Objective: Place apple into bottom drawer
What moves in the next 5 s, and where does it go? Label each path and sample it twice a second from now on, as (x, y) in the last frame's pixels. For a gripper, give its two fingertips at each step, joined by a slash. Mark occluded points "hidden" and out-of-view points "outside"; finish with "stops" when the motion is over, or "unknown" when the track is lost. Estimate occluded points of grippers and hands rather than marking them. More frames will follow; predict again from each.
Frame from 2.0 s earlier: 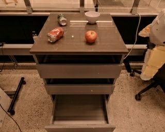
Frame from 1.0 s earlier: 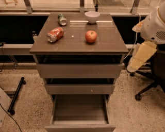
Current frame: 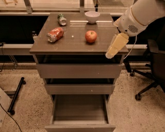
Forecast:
red apple: (91, 37) (91, 37) (91, 37) (91, 37) (91, 37) (91, 37) (91, 37) (89, 36) (89, 32) (90, 33) (89, 44)
robot gripper: (108, 57)/(114, 24) (101, 55)/(110, 26) (93, 53)/(106, 28) (89, 49)/(103, 29) (86, 46)/(100, 28) (84, 44)/(96, 29) (82, 44)/(94, 31) (84, 42)/(89, 32) (85, 39)/(90, 29) (86, 41)/(91, 29) (85, 52)/(90, 39)

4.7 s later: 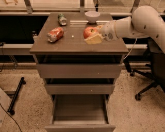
red apple: (90, 34) (89, 49) (87, 64) (84, 73) (82, 79) (79, 84) (77, 89) (77, 94) (78, 96) (78, 99) (79, 101)
robot gripper: (86, 41)/(91, 30) (84, 57)/(89, 44) (82, 73)/(87, 59) (80, 81)/(85, 67) (77, 86)/(82, 74) (74, 91)/(79, 80) (73, 95)/(78, 85) (73, 100)/(78, 91) (73, 101)/(78, 93) (74, 104)/(79, 96) (75, 106)/(80, 98)

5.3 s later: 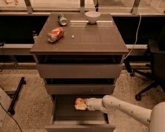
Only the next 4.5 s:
red apple: (80, 103) (81, 104) (83, 107) (84, 109) (85, 110) (85, 111) (85, 112) (85, 113) (85, 113) (84, 115)
robot gripper: (76, 107)/(80, 100) (77, 108)/(82, 101) (78, 110)/(83, 104) (80, 112)/(84, 107) (80, 113)/(85, 108) (80, 114)/(85, 109) (80, 115)/(85, 110) (81, 116)/(86, 111) (80, 116)/(85, 111) (78, 117)/(86, 112)

